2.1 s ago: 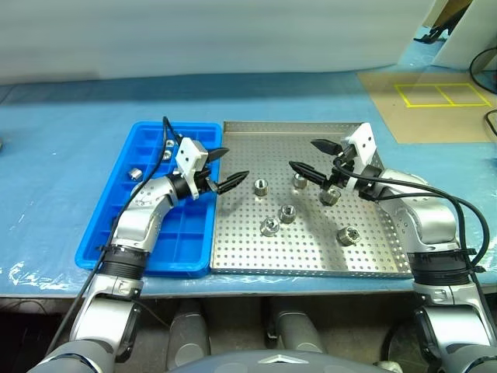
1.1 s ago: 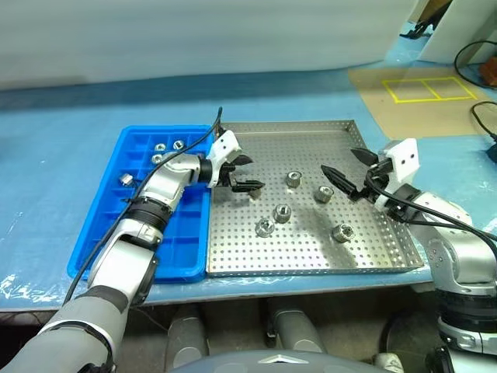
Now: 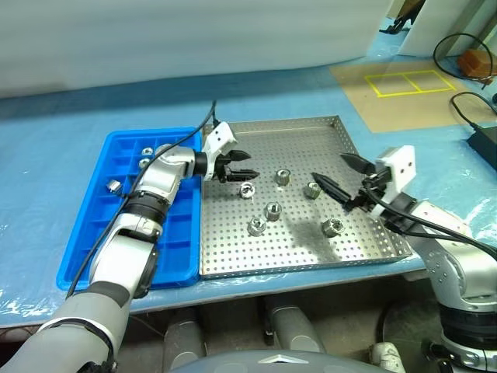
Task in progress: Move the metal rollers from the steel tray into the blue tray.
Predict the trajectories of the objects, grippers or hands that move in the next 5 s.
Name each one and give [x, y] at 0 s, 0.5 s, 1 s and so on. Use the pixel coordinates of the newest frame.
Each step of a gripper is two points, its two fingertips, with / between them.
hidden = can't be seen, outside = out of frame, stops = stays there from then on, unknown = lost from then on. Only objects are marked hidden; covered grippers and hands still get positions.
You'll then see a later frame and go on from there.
metal roller: [247, 190] [258, 190] [257, 188] [253, 187] [251, 175] [232, 133] [162, 155] [150, 179] [139, 203] [130, 213] [122, 218]
metal roller: [257, 226] [267, 227] [267, 227] [265, 227] [264, 227] [267, 227] [276, 229] [278, 229] [280, 229] [277, 229] [271, 228]
metal roller: [273, 211] [284, 213] [284, 213] [282, 213] [281, 213] [284, 214] [295, 216] [297, 217] [299, 217] [295, 217] [289, 215]
metal roller: [283, 177] [295, 180] [295, 180] [293, 179] [292, 179] [296, 180] [308, 183] [310, 184] [313, 185] [309, 184] [302, 182]
metal roller: [332, 228] [344, 233] [344, 233] [341, 232] [340, 232] [344, 234] [355, 241] [358, 242] [360, 244] [356, 241] [350, 237]
left gripper: [251, 157]/[260, 174] [247, 164]/[258, 187] [258, 167]/[268, 192] [258, 176]/[265, 198] [254, 169]/[261, 184] [234, 126]/[247, 136] [157, 148]/[177, 154] [144, 168]/[170, 173] [132, 187]/[163, 191] [167, 182]/[195, 193] [222, 173]/[241, 192]
right gripper: [340, 155]/[311, 173] [316, 150]/[292, 172] [324, 155]/[298, 175] [331, 159]/[303, 178] [330, 158]/[302, 176] [312, 149]/[289, 171] [285, 143]/[268, 169] [278, 144]/[263, 171] [272, 144]/[258, 172] [285, 147]/[269, 174] [308, 153]/[288, 179]

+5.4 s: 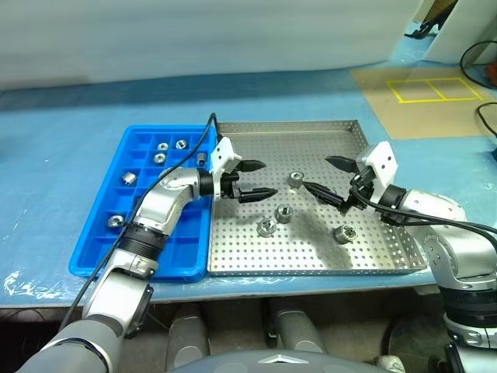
metal roller: [266, 227] [267, 227] [267, 227] [265, 222] [257, 198] [248, 173] [251, 174] [258, 168] [264, 167] [269, 169] [265, 165]
metal roller: [284, 214] [285, 214] [285, 214] [283, 209] [271, 188] [260, 167] [264, 166] [273, 159] [281, 160] [287, 163] [281, 158]
left gripper: [266, 165]/[278, 191] [264, 193]/[270, 221] [268, 208]/[270, 236] [269, 211]/[272, 238] [257, 189]/[264, 208] [245, 166]/[257, 178] [248, 166]/[260, 180] [256, 161]/[267, 174] [263, 160]/[274, 173] [269, 162]/[280, 176] [265, 158]/[276, 172]
right gripper: [325, 158]/[303, 183] [327, 160]/[304, 184] [328, 161]/[305, 184] [328, 159]/[305, 182] [326, 156]/[302, 179] [323, 152]/[300, 176] [284, 161]/[269, 183] [292, 157]/[279, 164] [296, 157]/[287, 162] [299, 153]/[295, 157] [278, 143]/[275, 146]

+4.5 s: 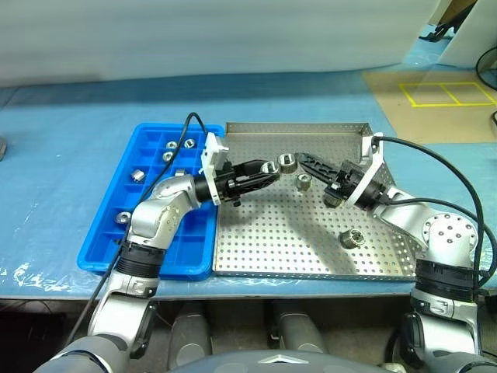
metal roller: [269, 169] [265, 165] [261, 162] [251, 155] [233, 157] [237, 153] [243, 148] [252, 153] [250, 154] [237, 154] [208, 156]
metal roller: [287, 163] [281, 158] [275, 153] [266, 147] [248, 148] [250, 144] [255, 138] [264, 145] [261, 145] [263, 143] [272, 140]
left gripper: [269, 162]/[280, 176] [265, 158]/[276, 172] [261, 154]/[272, 168] [250, 148]/[261, 161] [232, 150]/[243, 161] [235, 147]/[247, 158] [240, 141]/[252, 152] [249, 146]/[262, 158] [247, 148]/[259, 159] [233, 148]/[246, 159] [203, 150]/[217, 162]
right gripper: [299, 153]/[295, 157] [278, 143]/[275, 146] [257, 132]/[255, 136] [253, 127]/[251, 131] [287, 119]/[285, 124] [277, 119]/[276, 126] [263, 127]/[265, 138] [254, 134]/[257, 145] [256, 135]/[256, 143] [259, 132]/[259, 142] [268, 129]/[268, 138]

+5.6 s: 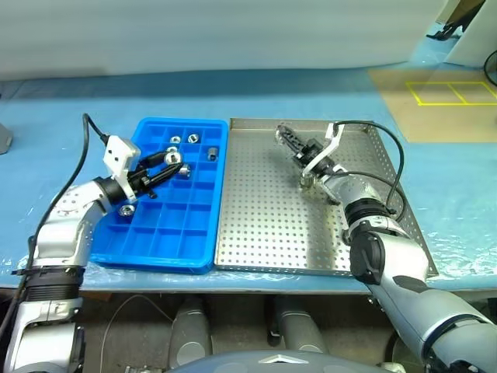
metal roller: [127, 211] [129, 209] [131, 208] [133, 206] [135, 205] [135, 205] [137, 205] [140, 202] [141, 202] [146, 199] [149, 197]
metal roller: [173, 159] [162, 178] [157, 199] [152, 215] [153, 213] [153, 213] [155, 213] [158, 211] [159, 210] [163, 208] [166, 207]
metal roller: [282, 137] [275, 146] [271, 154] [268, 159] [266, 155] [266, 155] [263, 153] [259, 151] [255, 150] [247, 149] [212, 141]
left gripper: [167, 153]/[182, 165] [154, 165]/[171, 180] [144, 176]/[163, 195] [133, 181]/[155, 202] [121, 159]/[148, 176] [129, 162]/[155, 180] [132, 163]/[159, 180] [132, 164]/[160, 181] [132, 165]/[160, 182] [129, 168]/[159, 184] [123, 165]/[153, 181]
right gripper: [280, 125]/[279, 134] [270, 137]/[270, 144] [267, 144]/[267, 152] [263, 149]/[264, 157] [261, 145]/[262, 152] [261, 145]/[262, 152] [259, 145]/[259, 152] [255, 142]/[255, 149] [251, 142]/[251, 149] [244, 141]/[243, 147] [208, 131]/[205, 138]

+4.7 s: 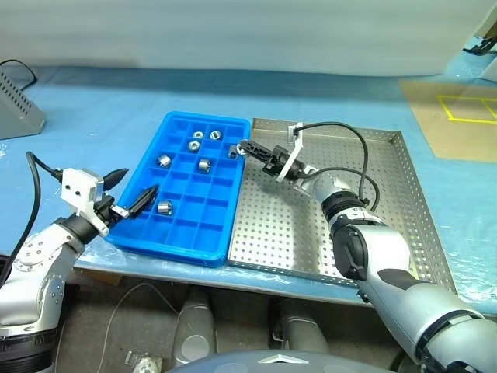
metal roller: [148, 198] [149, 197] [150, 196] [150, 195] [150, 195] hidden hidden [122, 212] [120, 216] stops
metal roller: [165, 207] [166, 207] [166, 206] [166, 205] [166, 205] [164, 206] [153, 212] [143, 218] [139, 223] stops
metal roller: [244, 148] [181, 135] [168, 151] [179, 170] [189, 178] [200, 186] hidden hidden [175, 197] stops
metal roller: hidden [331, 189] [330, 188] [330, 188] [330, 188] [327, 187] [315, 183] [302, 179] [297, 179] stops
metal roller: hidden [376, 254] [375, 254] [374, 253] [374, 252] [371, 250] [360, 242] [349, 235] [345, 232] [343, 230] hidden
left gripper: [128, 169]/[158, 185] [119, 165]/[150, 179] [115, 168]/[148, 181] [116, 169]/[150, 182] [123, 167]/[155, 180] [141, 163]/[171, 178] [194, 155]/[218, 173] [247, 147]/[265, 169] [274, 152]/[291, 176] [277, 161]/[294, 186] [272, 163]/[288, 187]
right gripper: [241, 141]/[240, 147] [177, 124]/[171, 131] [162, 143]/[158, 153] [172, 163]/[168, 175] [183, 169]/[178, 182] [204, 166]/[191, 186] [257, 153]/[238, 169] [309, 139]/[286, 153] [347, 163]/[323, 177] [349, 201]/[329, 216] [326, 218]/[313, 230]

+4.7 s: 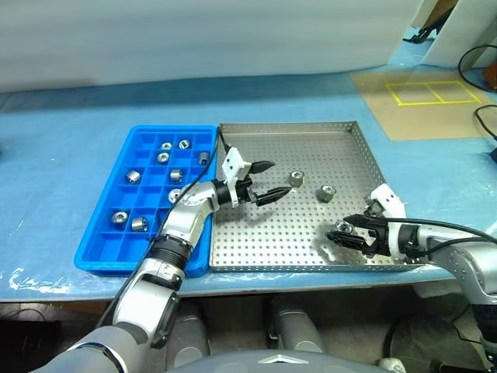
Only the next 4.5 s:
metal roller: [120, 218] [120, 218] [118, 220] [117, 221] hidden hidden [128, 211] [133, 207] stops
metal roller: [140, 225] [141, 225] [138, 226] hidden hidden [145, 222] [148, 219] [152, 215] stops
metal roller: [176, 196] [177, 196] [175, 197] hidden hidden [181, 195] [184, 193] [189, 190] stops
metal roller: [297, 179] [298, 179] [296, 180] [295, 180] [284, 177] [267, 169] hidden hidden hidden hidden
left gripper: [275, 163]/[292, 188] [269, 162]/[286, 186] [269, 162]/[285, 186] [249, 149]/[266, 173] [229, 145]/[247, 169] [206, 139]/[227, 163] [167, 129]/[192, 152] [162, 131]/[187, 154] [159, 136]/[185, 159] [156, 141]/[182, 164]
right gripper: [343, 218]/[326, 234] [314, 218]/[304, 227] [311, 162]/[289, 173] [290, 161]/[272, 178] [279, 162]/[269, 177] [252, 152]/[245, 165] [219, 130]/[205, 139] [240, 142]/[230, 151] [223, 147]/[214, 157] [208, 152]/[200, 164]

